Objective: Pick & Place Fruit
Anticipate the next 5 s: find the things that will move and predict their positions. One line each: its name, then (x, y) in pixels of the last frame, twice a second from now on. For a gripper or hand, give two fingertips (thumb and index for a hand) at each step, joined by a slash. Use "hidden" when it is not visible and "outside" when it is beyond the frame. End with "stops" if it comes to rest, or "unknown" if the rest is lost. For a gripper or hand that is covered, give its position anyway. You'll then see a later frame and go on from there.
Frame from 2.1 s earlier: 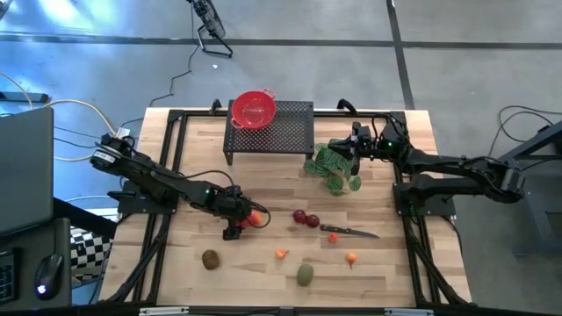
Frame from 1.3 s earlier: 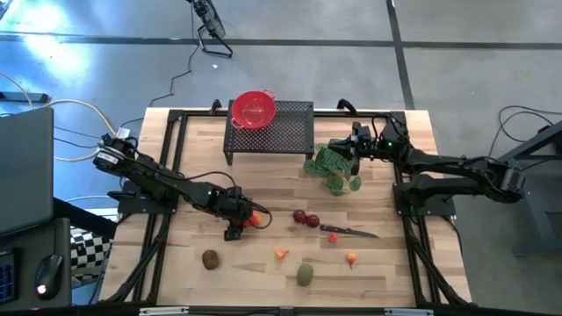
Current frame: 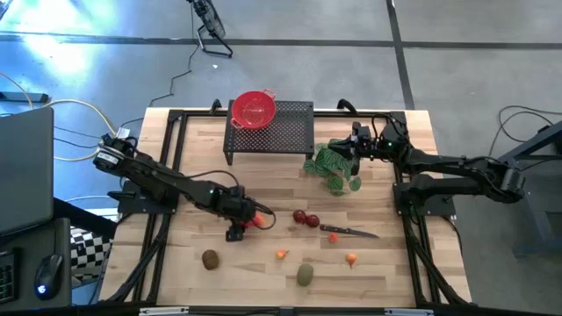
red oblong fruit: (251, 219) (266, 196) (280, 159) (273, 97) (268, 93) (261, 94) (256, 100) (254, 106) (253, 110) stops
robot's left gripper: (249, 211)/(248, 227) (260, 196)/(261, 213) (276, 149)/(281, 166) (264, 91)/(275, 105) (260, 85)/(272, 96) (248, 93)/(261, 105) (244, 96)/(257, 107) (246, 100)/(258, 111) (247, 102)/(259, 113) (246, 100)/(261, 113) (250, 93)/(264, 107)

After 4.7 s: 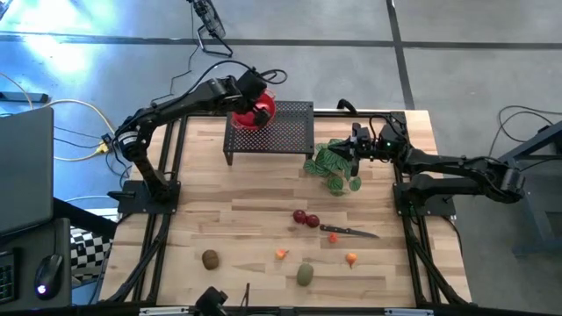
robot's left gripper: (248, 98)/(263, 112) (252, 85)/(265, 98) (264, 93)/(271, 101) (269, 95)/(275, 102) (270, 95)/(276, 101) (273, 90)/(280, 96) (265, 103)/(271, 111) (242, 130)/(245, 138) (237, 158)/(237, 169) (235, 177)/(233, 189) (238, 186)/(236, 198)

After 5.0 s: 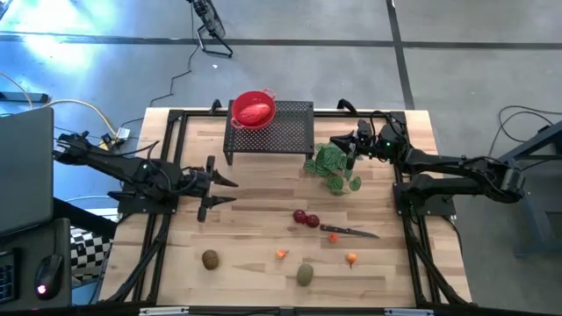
robot's left gripper: (238, 186)/(236, 198) (238, 187)/(236, 199) (238, 188)/(236, 199) (238, 187)/(236, 199) (237, 185)/(235, 197) (235, 178)/(234, 191) (231, 168)/(232, 180) (235, 169)/(236, 180) (238, 161)/(242, 172) (212, 142)/(216, 152) (216, 149)/(221, 159)
robot's right gripper: (329, 138)/(329, 138) (328, 140)/(328, 140) (328, 140)/(328, 140) (327, 143)/(327, 143) (324, 150)/(324, 150) (322, 154)/(322, 154) (321, 159)/(321, 159) (322, 160)/(322, 160) (325, 161)/(325, 161) (323, 162)/(323, 162) (308, 169)/(308, 169)

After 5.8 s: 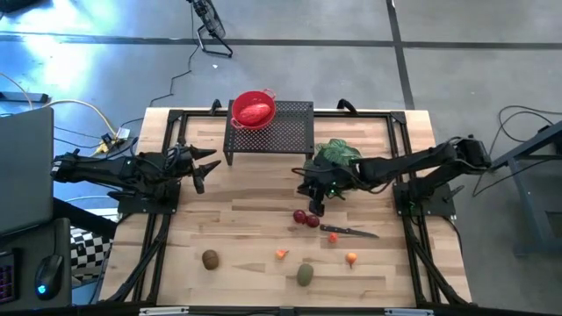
dark red plum: (299, 216) (299, 216) (299, 216) (299, 216) (299, 216) (299, 216) (299, 214) (294, 202) (283, 165) (271, 130) (262, 109)
robot's right gripper: (296, 193)/(297, 190) (294, 214)/(296, 198) (296, 222)/(297, 205) (296, 224)/(297, 207) (296, 225)/(297, 209) (296, 222)/(297, 210) (296, 222)/(297, 211) (288, 211)/(289, 198) (276, 170)/(279, 156) (268, 133)/(273, 120) (251, 102)/(257, 91)

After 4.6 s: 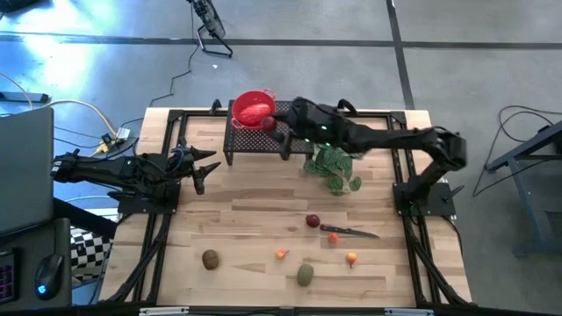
dark red plum: (269, 124) (261, 105) (259, 98) (261, 98) (260, 97) (258, 96) (252, 97) stops
human hand: outside (279, 304)/(282, 291) (282, 302)/(285, 288) (284, 300)/(288, 286) (283, 301)/(286, 287) (286, 314)/(291, 305) outside outside outside outside outside
robot's right gripper: (262, 130)/(267, 117) (250, 101)/(256, 91) (255, 99)/(262, 90) (256, 102)/(263, 92) (253, 100)/(261, 88) (258, 100)/(265, 84) (283, 132)/(286, 118) (304, 166)/(305, 155) (311, 188)/(314, 178) (316, 204)/(318, 194) (302, 201)/(305, 191)

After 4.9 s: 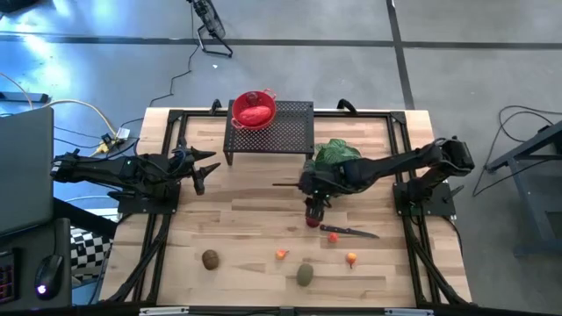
dark red plum: (313, 220) (313, 220) (313, 220) (313, 220) (313, 220) (313, 220) (313, 220) (313, 220) (300, 199) (280, 157) (279, 119)
robot's right gripper: (303, 201)/(306, 191) (302, 199)/(305, 188) (306, 204)/(308, 189) (311, 221)/(312, 206) (308, 225)/(309, 210) (309, 228)/(310, 213) (310, 228)/(311, 214) (310, 227)/(311, 215) (300, 214)/(302, 203) (274, 161)/(279, 150) (273, 121)/(279, 112)

